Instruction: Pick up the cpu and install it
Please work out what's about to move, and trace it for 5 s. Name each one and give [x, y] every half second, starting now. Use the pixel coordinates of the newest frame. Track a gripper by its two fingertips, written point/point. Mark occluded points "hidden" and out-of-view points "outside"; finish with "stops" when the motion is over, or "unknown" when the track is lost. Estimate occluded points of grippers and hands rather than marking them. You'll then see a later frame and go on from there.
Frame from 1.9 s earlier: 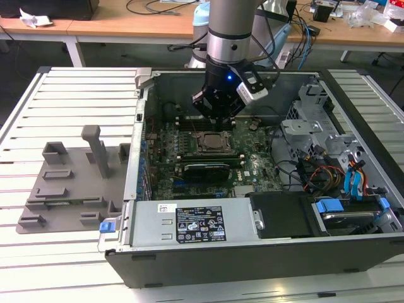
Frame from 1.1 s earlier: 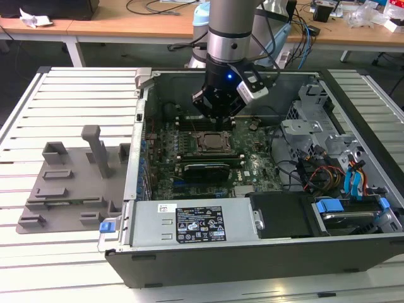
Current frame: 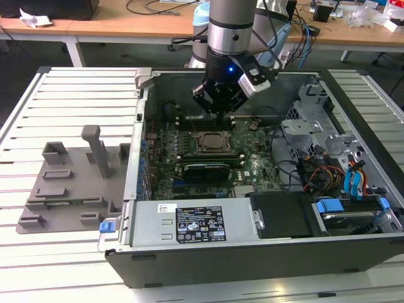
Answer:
gripper: [218, 126]/[218, 126] [218, 126]/[217, 126] [212, 126]/[212, 126] [206, 126]/[206, 126] [201, 127]/[201, 127] [197, 127]/[196, 127] [193, 127]/[193, 127] [190, 127]/[190, 127] [187, 118]/[186, 118] [189, 117]/[188, 117] [192, 117]/[192, 117]

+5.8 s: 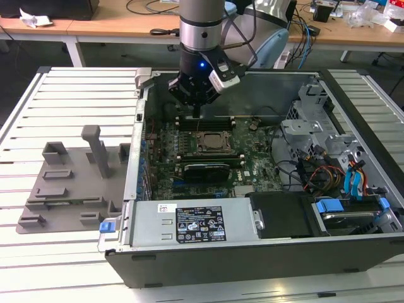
thin metal CPU socket lever: [198, 124] [206, 126] [210, 126] [210, 126] [210, 126] [210, 126] [210, 127] [210, 128] [211, 130] stops
gripper: [195, 117]/[195, 117] [199, 117]/[198, 117] [202, 117]/[202, 117] [203, 119]/[202, 119] [202, 122]/[202, 122] [204, 125]/[204, 125] [206, 126]/[206, 126] [209, 127]/[209, 127] [212, 129]/[212, 129] [214, 131]/[214, 131] [217, 132]/[216, 132]

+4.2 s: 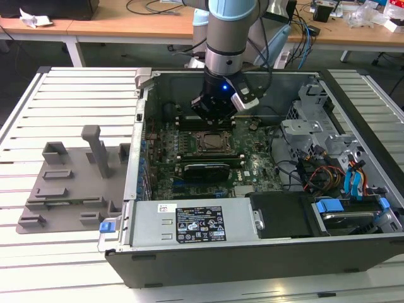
gripper: [213, 130]/[213, 130] [216, 132]/[215, 132] [217, 132]/[217, 132] [217, 130]/[217, 130] [218, 132]/[218, 132] [219, 136]/[218, 136] [219, 132]/[219, 132] [219, 130]/[219, 130] [220, 129]/[219, 129] [220, 127]/[220, 127] [220, 125]/[220, 125]

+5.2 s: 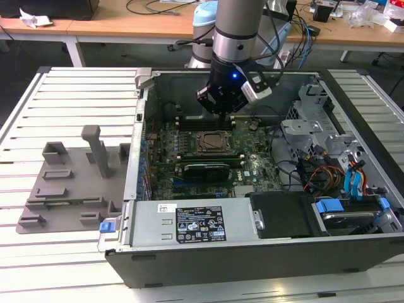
gripper: [220, 125]/[220, 125] [220, 125]/[220, 125] [220, 125]/[220, 125] [220, 125]/[220, 125] [220, 126]/[220, 126] [221, 128]/[220, 128] [221, 129]/[221, 129] [221, 130]/[221, 130] [221, 132]/[221, 132] [221, 133]/[221, 133] [222, 135]/[221, 135]

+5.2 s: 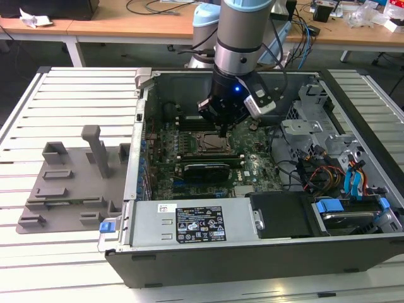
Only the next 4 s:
gripper: [222, 136]/[222, 136] [222, 138]/[222, 138] [223, 143]/[222, 143] [221, 148]/[221, 148] [216, 148]/[216, 148] [212, 148]/[211, 148] [211, 150]/[210, 150] [209, 152]/[209, 152] [208, 154]/[208, 154]

